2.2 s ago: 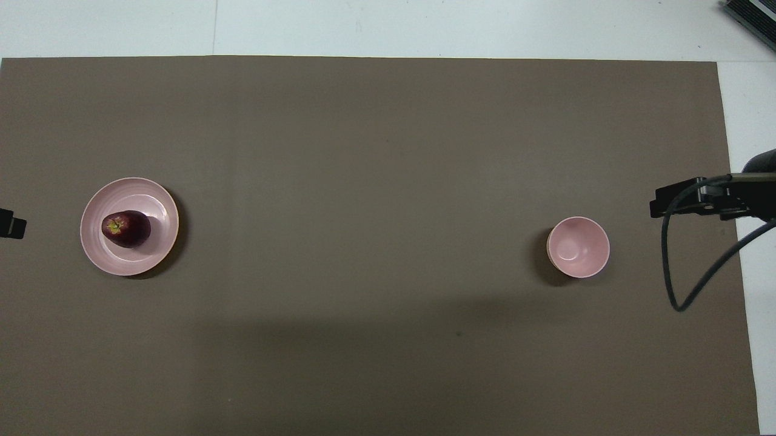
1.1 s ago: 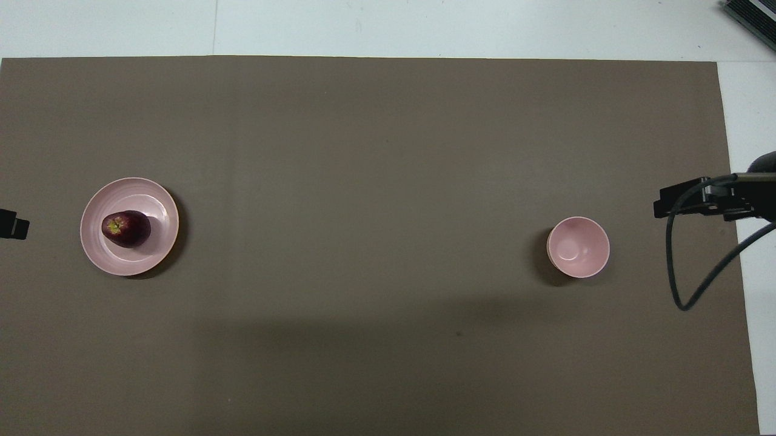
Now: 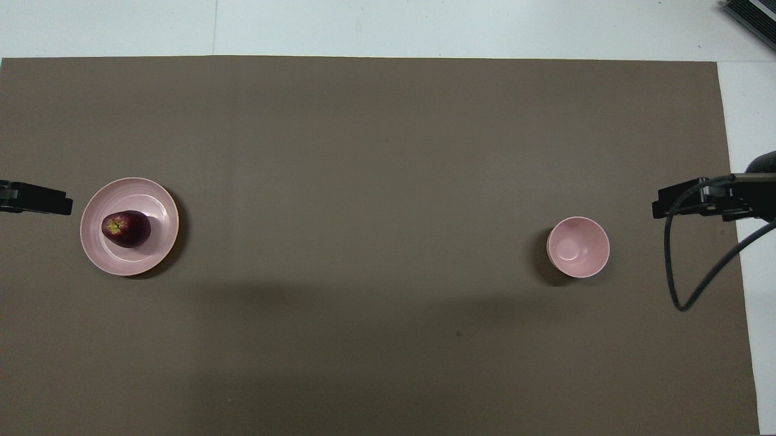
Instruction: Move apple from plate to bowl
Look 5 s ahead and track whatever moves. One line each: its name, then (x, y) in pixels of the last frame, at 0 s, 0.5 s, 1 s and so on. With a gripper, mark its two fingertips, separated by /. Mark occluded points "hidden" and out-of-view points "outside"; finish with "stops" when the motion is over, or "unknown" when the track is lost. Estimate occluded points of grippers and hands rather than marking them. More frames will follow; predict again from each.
dark red apple: (126, 228) (126, 228) (126, 228) (126, 228) (124, 226) (158, 219) (223, 216) (289, 215) (328, 222) (346, 228) (354, 229)
robot's left gripper: (77, 210)/(14, 205) (107, 220)/(54, 215) (144, 221)/(99, 217) (139, 223)/(106, 220) (139, 219)/(107, 215) (165, 213)/(136, 212) (245, 212)/(222, 216) (298, 200)/(282, 210) (340, 211)/(325, 224) (354, 213)/(338, 226) (361, 215)/(344, 227)
robot's right gripper: (723, 214)/(657, 211) (722, 214)/(657, 212) (723, 215)/(658, 212) (723, 215)/(658, 212) (723, 215)/(658, 212) (723, 215)/(658, 212) (711, 218)/(646, 217) (613, 248)/(559, 234) (494, 257)/(459, 210) (424, 261)/(407, 202) (390, 265)/(378, 204)

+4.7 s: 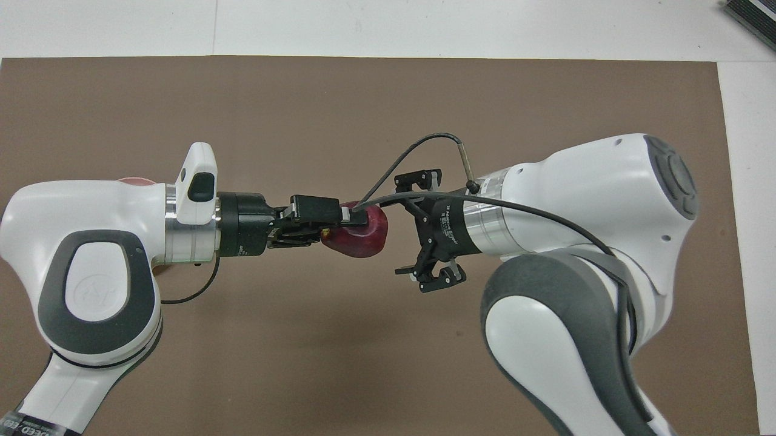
dark red apple: (354, 229) (354, 229) (355, 229) (356, 229) (365, 227) (403, 221) (501, 217) (566, 217) (584, 242) (576, 247) (575, 247)
robot's left gripper: (361, 215)/(344, 227) (362, 215)/(345, 228) (362, 216)/(346, 229) (361, 214)/(339, 231) (350, 220)/(318, 233) (309, 227)/(272, 234) (237, 221)/(189, 214) (207, 200)/(155, 190) (144, 186)/(84, 177) (72, 201)/(5, 192) (54, 210)/outside
robot's right gripper: (402, 267)/(387, 207) (371, 264)/(361, 202) (363, 257)/(356, 206) (362, 255)/(355, 208) (375, 258)/(366, 213) (452, 237)/(435, 192) (525, 231)/(499, 195) (599, 217)/(563, 202) (601, 241)/(569, 231) (592, 245)/(562, 236) (615, 230)/(571, 218)

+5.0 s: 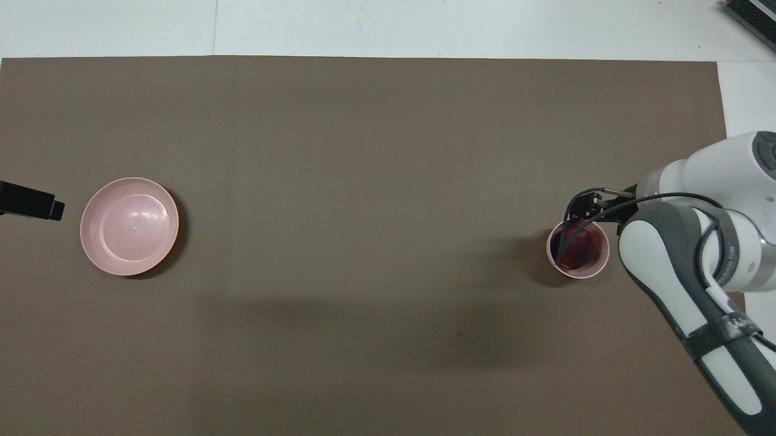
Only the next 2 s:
robot's right gripper: (615, 229)/(571, 217) (656, 193)/(604, 191) (698, 188)/(639, 185) (736, 215)/(671, 204) (734, 213)/(669, 206)

